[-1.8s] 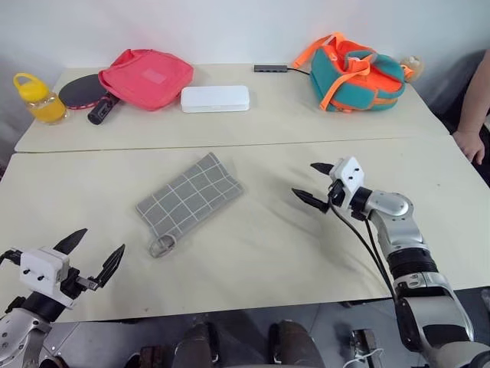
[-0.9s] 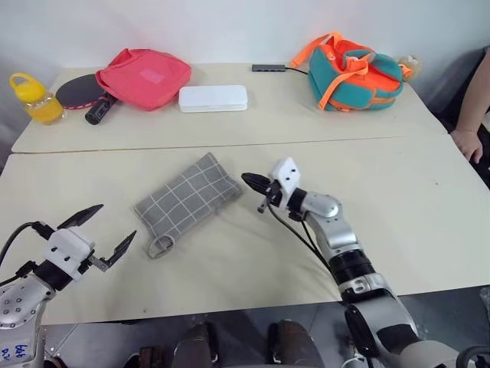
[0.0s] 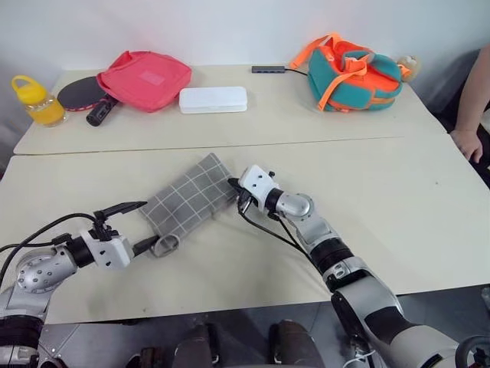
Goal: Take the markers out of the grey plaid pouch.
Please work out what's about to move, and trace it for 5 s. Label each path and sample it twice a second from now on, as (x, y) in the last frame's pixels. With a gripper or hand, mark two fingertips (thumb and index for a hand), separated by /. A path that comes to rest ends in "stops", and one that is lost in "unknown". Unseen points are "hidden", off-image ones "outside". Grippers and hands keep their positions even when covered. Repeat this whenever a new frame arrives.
grey plaid pouch: (190, 200) (192, 200) (200, 197) (219, 188) (232, 182) (232, 184) (232, 189) (231, 195) (229, 195) (236, 191) (244, 189)
left gripper: (148, 202)/(160, 236) (167, 212)/(168, 238) (184, 219)/(179, 232) (205, 211)/(200, 218) (219, 202)/(215, 209) (218, 206)/(214, 214) (215, 213)/(210, 221) (206, 216)/(201, 226) (199, 210)/(196, 220) (201, 199)/(203, 207) (207, 196)/(210, 203)
right gripper: (228, 179)/(227, 182) (230, 179)/(230, 181) (232, 174)/(228, 181) (238, 202)/(229, 219) (227, 222)/(212, 237) (232, 224)/(226, 232) (246, 217)/(245, 220) (275, 199)/(273, 203) (290, 190)/(289, 194) (268, 182)/(267, 186) (257, 182)/(257, 185)
human hand: (475, 163)/(466, 161) (475, 161)/(466, 160) (475, 161)/(466, 159) (483, 165)/(476, 165) (488, 169)/(485, 170) (488, 168)/(482, 168) stops

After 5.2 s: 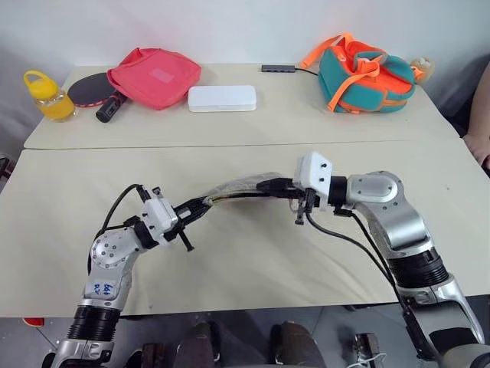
grey plaid pouch: (247, 189) (253, 189) (270, 192) (276, 191) (285, 192) (293, 200) (294, 211) (293, 209) (292, 208) (287, 204) (284, 203)
left gripper: (211, 196)/(214, 203) (214, 196)/(216, 202) (236, 198)/(238, 205) (240, 199)/(243, 206) (245, 199)/(248, 205) (252, 204)/(255, 209) (253, 212)/(257, 216) (253, 212)/(256, 217) (252, 212)/(256, 217) (245, 209)/(250, 212) (240, 206)/(245, 209)
right gripper: (256, 184)/(256, 187) (250, 192)/(250, 195) (249, 195)/(250, 200) (268, 182)/(265, 208) (263, 194)/(263, 199) (267, 200)/(267, 205) (268, 209)/(269, 215) (268, 207)/(269, 215) (267, 205)/(269, 215) (290, 161)/(286, 175) (326, 119)/(317, 136)

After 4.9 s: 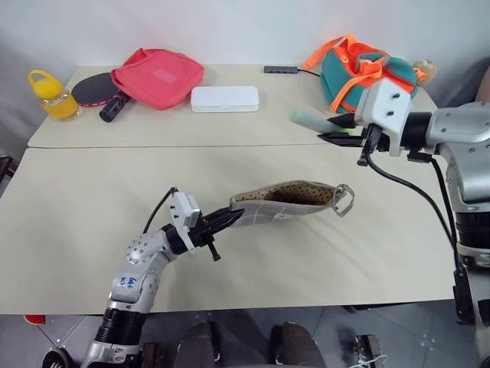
grey plaid pouch: (284, 203) (285, 204) (285, 204) (292, 201) (302, 200) (305, 205) (303, 212) (303, 215) (305, 220) (300, 222) (300, 222)
green highlighter: (322, 126) (327, 152) (332, 178) hidden hidden hidden hidden (333, 183) stops
left gripper: (240, 206)/(245, 209) (241, 207)/(245, 210) (241, 207)/(246, 210) (248, 204)/(253, 208) (259, 203)/(264, 206) (262, 206)/(268, 210) (262, 212)/(267, 216) (261, 215)/(266, 219) (263, 219)/(269, 224) stops
right gripper: (326, 120)/(317, 136) (324, 115)/(315, 136) (322, 110)/(314, 136) (304, 143)/(301, 164) (300, 185)/(301, 193) (295, 198)/(297, 205) (289, 206)/(291, 213) (286, 209)/(288, 218) (283, 213)/(286, 225) (276, 215)/(280, 228) (276, 218)/(279, 228)

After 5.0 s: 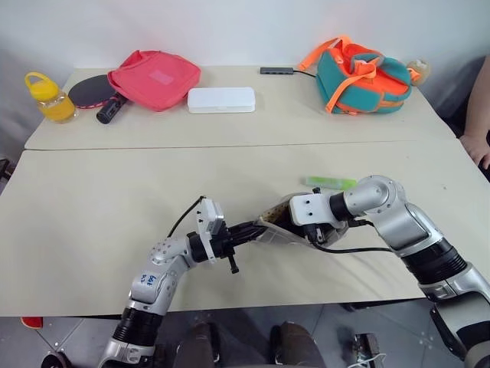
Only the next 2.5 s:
grey plaid pouch: (300, 222) (301, 207) (264, 187) (216, 168) (209, 173) (211, 174)
red and black marker: hidden hidden (293, 156) (315, 192) (318, 212) (319, 213)
left gripper: (263, 222)/(268, 226) (260, 215)/(265, 220) (222, 189)/(227, 192) (183, 181)/(187, 186) (195, 199)/(203, 214) (171, 208)/(194, 235)
right gripper: (276, 218)/(279, 228) (281, 202)/(282, 210) (284, 156)/(281, 169) (303, 185)/(302, 195) (307, 199)/(304, 216) (310, 176)/(298, 209)

